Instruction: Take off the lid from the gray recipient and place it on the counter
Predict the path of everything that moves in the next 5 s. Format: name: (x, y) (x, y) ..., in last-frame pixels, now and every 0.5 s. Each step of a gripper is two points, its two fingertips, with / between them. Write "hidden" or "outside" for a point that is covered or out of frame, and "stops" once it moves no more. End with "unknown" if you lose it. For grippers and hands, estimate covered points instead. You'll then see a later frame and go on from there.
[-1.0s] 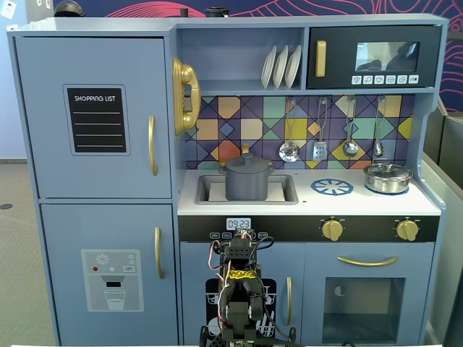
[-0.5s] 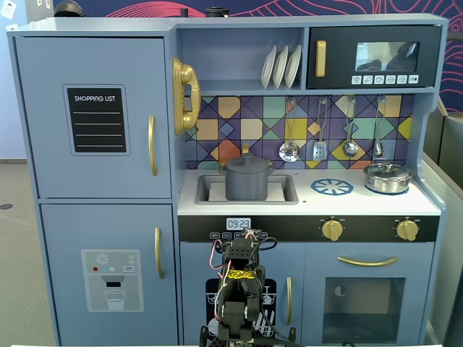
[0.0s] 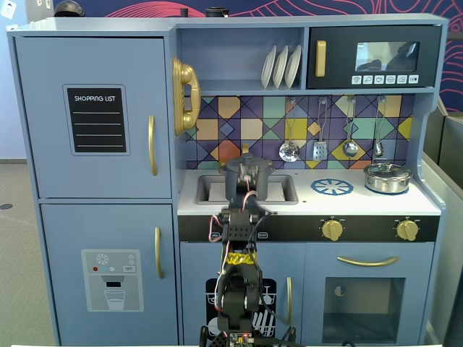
gray pot lid: (247, 163) (247, 163) (247, 163) (247, 163) (253, 165) (283, 172) (312, 180) (329, 187) (327, 194) stops
black robot gripper: (255, 202)/(245, 202) (257, 163)/(242, 165) (257, 159)/(242, 160) (255, 157)/(242, 158) (257, 158)/(249, 159) (286, 166)/(279, 167) (316, 173)/(308, 175) (333, 180)/(326, 182) (332, 187)/(324, 189) (333, 174)/(319, 181) (263, 230)/(255, 231)

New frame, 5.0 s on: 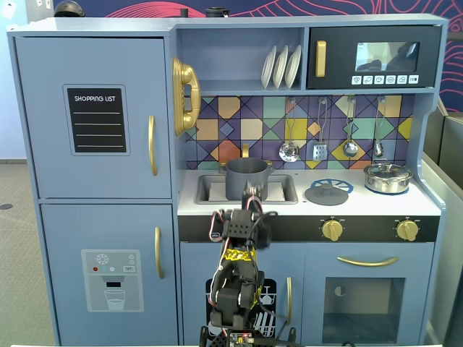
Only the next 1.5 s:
black robot gripper: (263, 230)/(255, 231) (256, 244)/(249, 244) (248, 257)/(243, 257) (244, 265)/(239, 265)

